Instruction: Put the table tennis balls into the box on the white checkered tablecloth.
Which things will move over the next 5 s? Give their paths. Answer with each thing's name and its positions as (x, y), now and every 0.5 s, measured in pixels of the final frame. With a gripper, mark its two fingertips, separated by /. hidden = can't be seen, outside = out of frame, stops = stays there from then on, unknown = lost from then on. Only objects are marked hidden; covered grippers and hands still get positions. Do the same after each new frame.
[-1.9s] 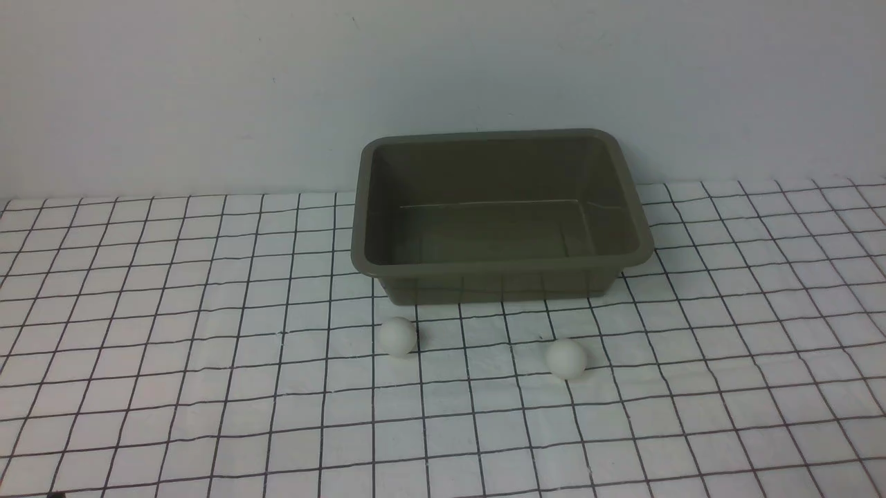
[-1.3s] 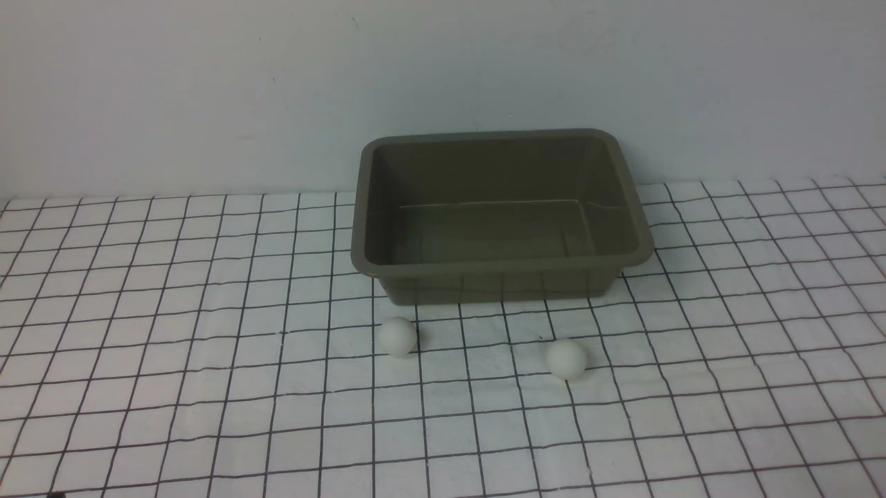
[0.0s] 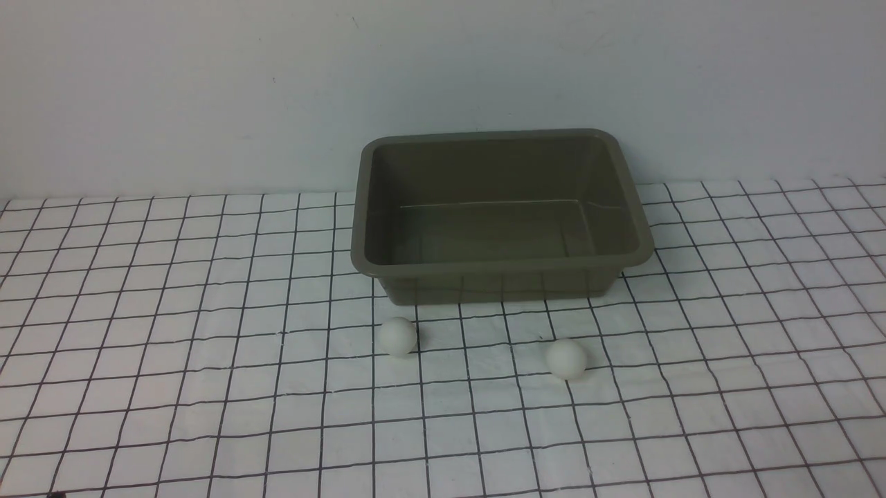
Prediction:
robot's left gripper: outside outside outside outside outside/(57, 462) outside/(51, 435) (15, 408)/(84, 417) (89, 403)/(148, 427) stops
robot's right gripper: outside outside outside outside outside outside outside (739, 443)/(768, 419) (619, 363)/(643, 341) (578, 360)/(606, 341) (551, 358)/(578, 340)

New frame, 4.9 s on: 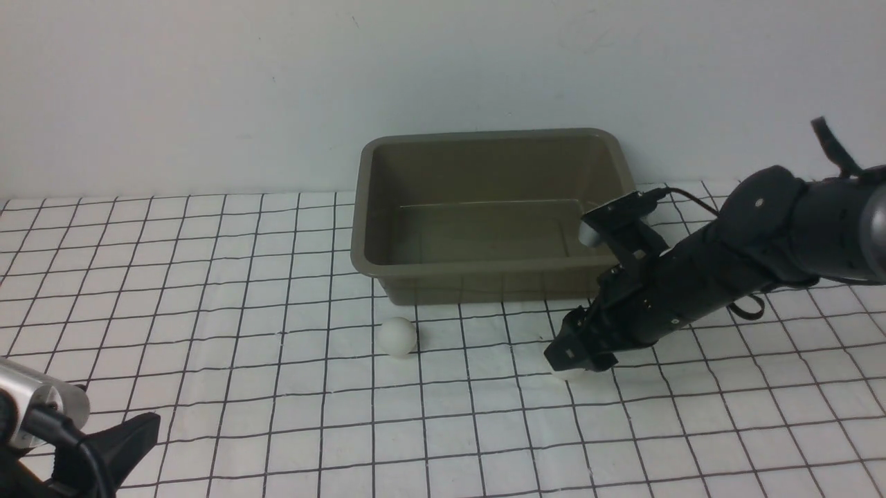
white table tennis ball: (566, 358) hidden hidden (534, 250) (518, 202) stops
white table tennis ball: (397, 336) (397, 336) (397, 336) (397, 336) (397, 336) (397, 336) hidden hidden hidden hidden (458, 243)
robot's left gripper: (90, 402)/(149, 427) (90, 402)/(150, 427) (107, 411)/(163, 437) (200, 415)/(244, 446) (271, 355)/(306, 374) (358, 323)/(397, 337) (388, 331)/(427, 348) (385, 328)/(417, 339) (408, 318)/(436, 328) (436, 211)/(460, 231) (399, 143)/(443, 169)
robot's right gripper: (553, 359)/(580, 340) (554, 354)/(576, 338) (549, 193)/(575, 173) (532, 180)/(575, 146) (540, 136)/(583, 100) (540, 140)/(582, 104) (542, 145)/(583, 108) (542, 152)/(582, 115) (542, 153)/(582, 115) (542, 152)/(582, 114) (605, 31)/outside

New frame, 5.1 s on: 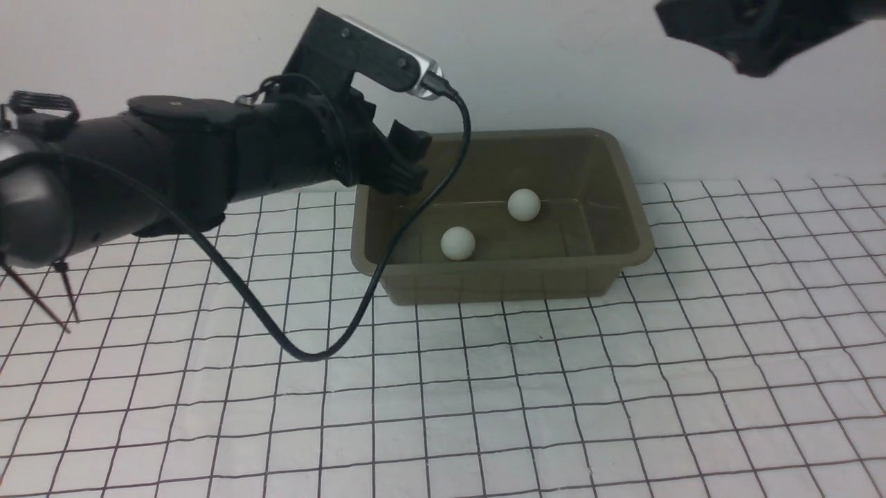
white table tennis ball: (458, 243) (478, 217) (493, 202) stops
robot's left gripper: (384, 121)/(429, 147) (364, 78)/(411, 104) (364, 78)/(412, 101) (366, 78)/(414, 101) (380, 81)/(426, 105) (383, 82)/(430, 107) (384, 83)/(430, 107) (405, 84)/(452, 104) (400, 76)/(446, 101) outside (45, 365)/(116, 394)
robot's right gripper: (664, 13)/outside (877, 288)/outside (856, 362)/outside (803, 479)/(875, 438) outside outside outside stops

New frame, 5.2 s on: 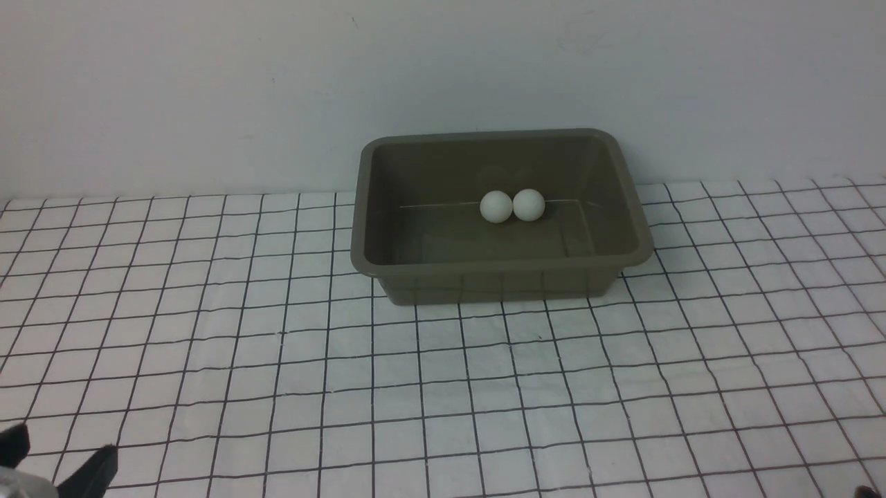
robot's left gripper: (35, 426)/(108, 447) outside outside outside outside stops

